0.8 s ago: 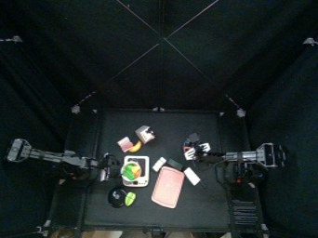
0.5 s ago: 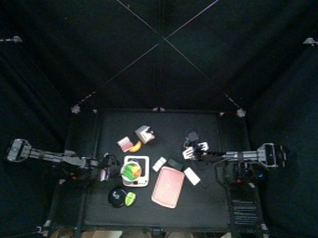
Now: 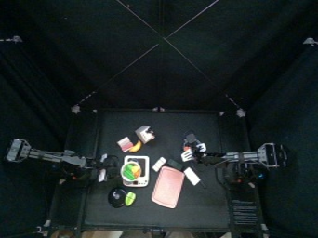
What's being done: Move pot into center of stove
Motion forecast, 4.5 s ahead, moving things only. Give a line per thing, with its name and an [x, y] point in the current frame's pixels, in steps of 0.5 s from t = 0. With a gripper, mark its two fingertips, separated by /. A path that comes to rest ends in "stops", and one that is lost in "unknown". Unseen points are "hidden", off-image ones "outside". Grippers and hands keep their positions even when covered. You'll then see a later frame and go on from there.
robot's left gripper: [121, 167]/[119, 178] [122, 167]/[120, 177] [123, 167]/[121, 177] [124, 165]/[123, 176] [125, 164]/[124, 174] [126, 161]/[126, 172] [130, 157]/[131, 167] [131, 157]/[132, 167] [133, 158]/[133, 164] [136, 155]/[136, 161]
robot's right gripper: [180, 151]/[189, 146] [178, 151]/[187, 146] [178, 151]/[187, 146] [178, 151]/[187, 145] [178, 151]/[187, 145] [174, 151]/[182, 145] [171, 152]/[179, 146] stops

